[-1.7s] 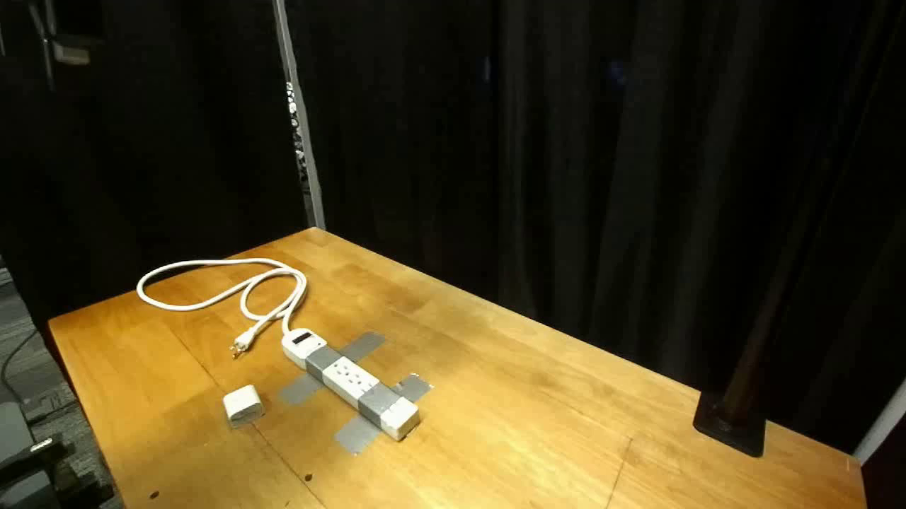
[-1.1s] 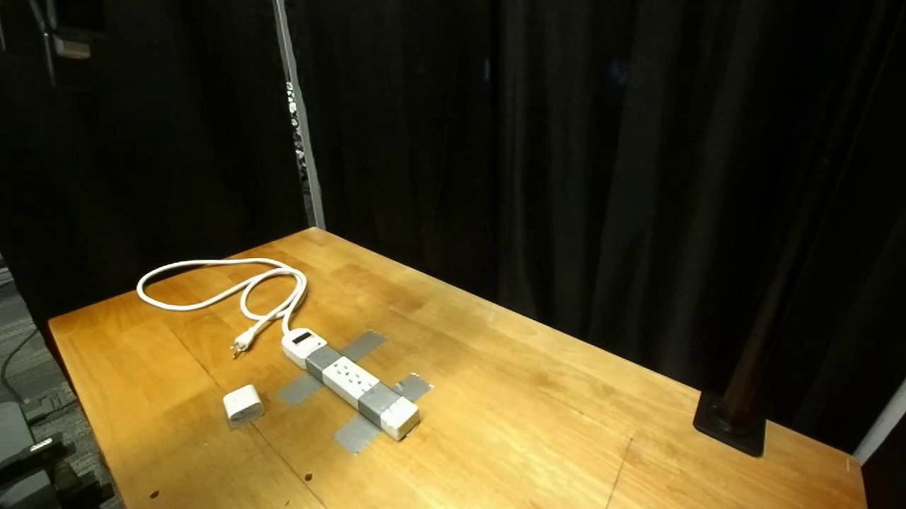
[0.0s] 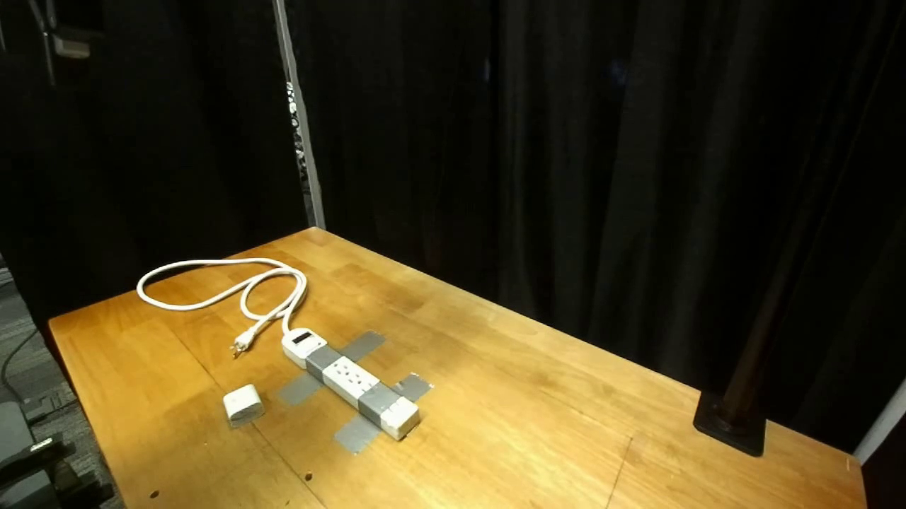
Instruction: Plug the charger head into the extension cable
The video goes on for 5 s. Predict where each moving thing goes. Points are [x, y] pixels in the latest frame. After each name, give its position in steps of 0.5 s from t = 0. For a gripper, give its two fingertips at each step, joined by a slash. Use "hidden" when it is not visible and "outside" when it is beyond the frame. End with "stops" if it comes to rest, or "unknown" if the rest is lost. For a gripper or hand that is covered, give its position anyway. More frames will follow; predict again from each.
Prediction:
gripper: [75, 85]/[28, 56] [74, 87]/[28, 58] [104, 61]/[54, 41] [119, 31]/[68, 16] [165, 127]/[79, 100] [246, 304]/[150, 285] [204, 411]/[107, 393] [217, 410]/[122, 394] [284, 409]/[207, 411] [291, 404]/[221, 416] [275, 409]/[207, 432]

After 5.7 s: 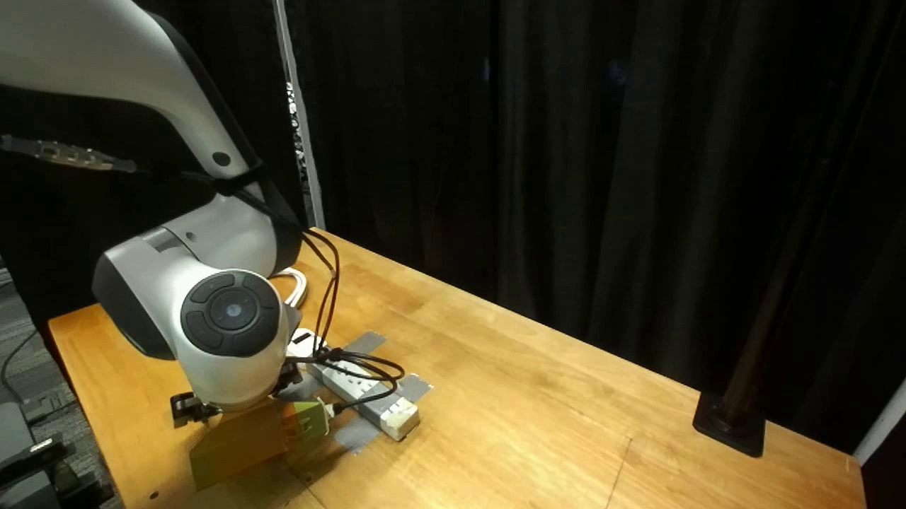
gripper: [267, 392]/[202, 417] [268, 396]/[214, 417] [255, 402]/[218, 417] [265, 403]/[204, 427] [270, 405]/[204, 427] [277, 415]/[210, 432] [284, 415]/[214, 437] [279, 380]/[207, 405] [247, 380]/[172, 406] [255, 383]/[184, 403] [276, 384]/[210, 401]

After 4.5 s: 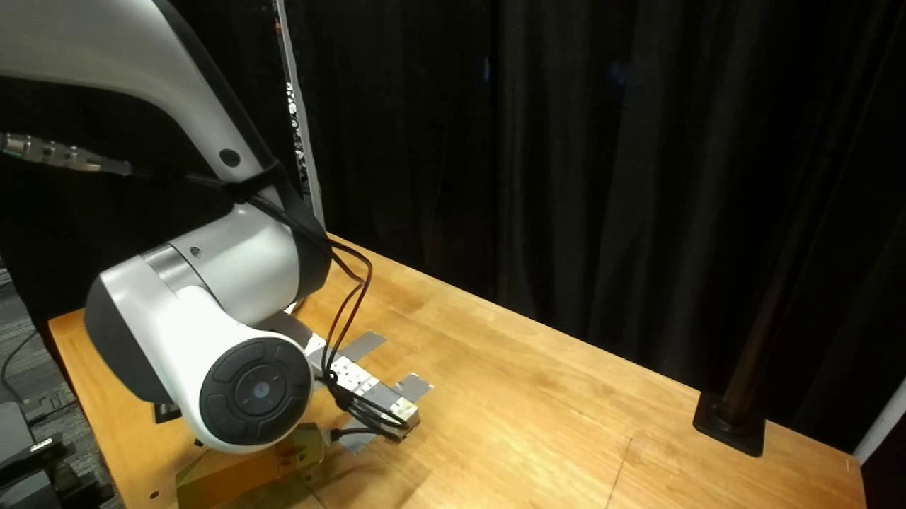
white charger head: hidden hidden hidden hidden hidden hidden [260, 411] [255, 434] [253, 450] stops
gripper: [253, 384]/[181, 404] [275, 383]/[209, 400] [285, 393]/[223, 409] [284, 393]/[250, 403] [282, 396]/[248, 406] [277, 408]/[241, 420] [278, 412]/[242, 423] [276, 439]/[237, 449] [282, 431]/[241, 440] [289, 394]/[248, 401] [288, 425]/[213, 438]

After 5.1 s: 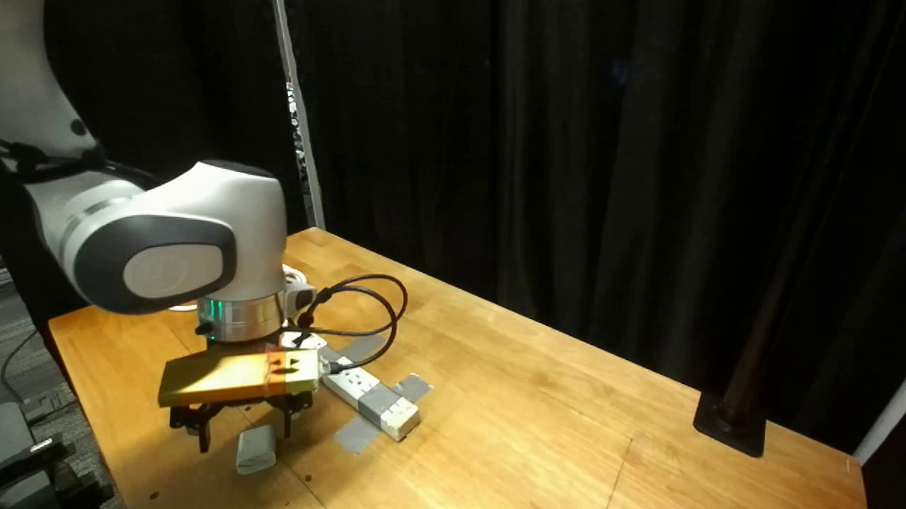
white charger head: [256, 450] [255, 451] [256, 448] [267, 409] [294, 341] [328, 315] [356, 307] [367, 319] [362, 318] hidden hidden
gripper: [284, 433]/[208, 446] [277, 451]/[228, 464] [274, 461]/[269, 463] [279, 438]/[274, 439] [310, 361]/[306, 362] [345, 317]/[341, 319] [372, 319]/[365, 322] [380, 319]/[346, 330] [370, 323]/[323, 332] [378, 324]/[330, 332] [368, 321]/[319, 331]

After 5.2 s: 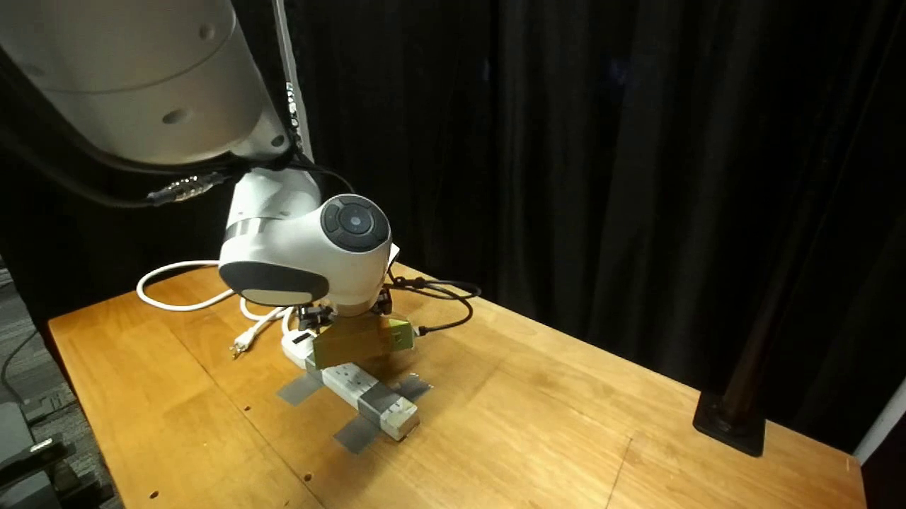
gripper: [367, 320]/[318, 330] [363, 316]/[315, 329] [364, 313]/[317, 325] [372, 313]/[330, 319] [365, 316]/[350, 318] [367, 316]/[347, 319] [376, 320]/[336, 327] [363, 321]/[347, 324] [365, 325]/[349, 328] [374, 326]/[357, 328] [369, 334]/[351, 336]

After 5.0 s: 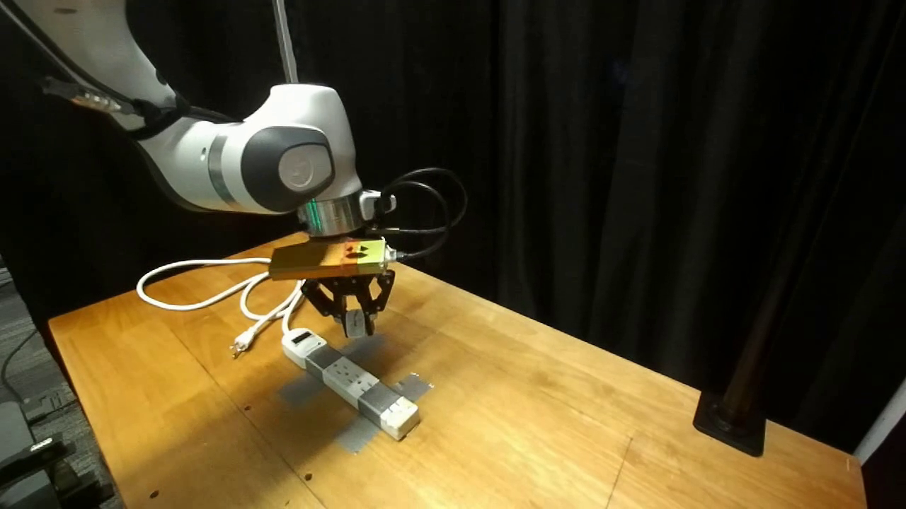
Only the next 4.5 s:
white charger head: [355, 324] [302, 339] [270, 312] [298, 315] [310, 327] [318, 332] [321, 335] [326, 339] [331, 345] [335, 349]
gripper: [369, 334]/[351, 336] [318, 359]/[298, 357] [280, 335]/[265, 327] [323, 333]/[313, 322] [306, 353]/[298, 341] [323, 355]/[314, 343] [320, 359]/[311, 347] [324, 363]/[316, 352] [329, 369]/[320, 358] [337, 373]/[327, 362]

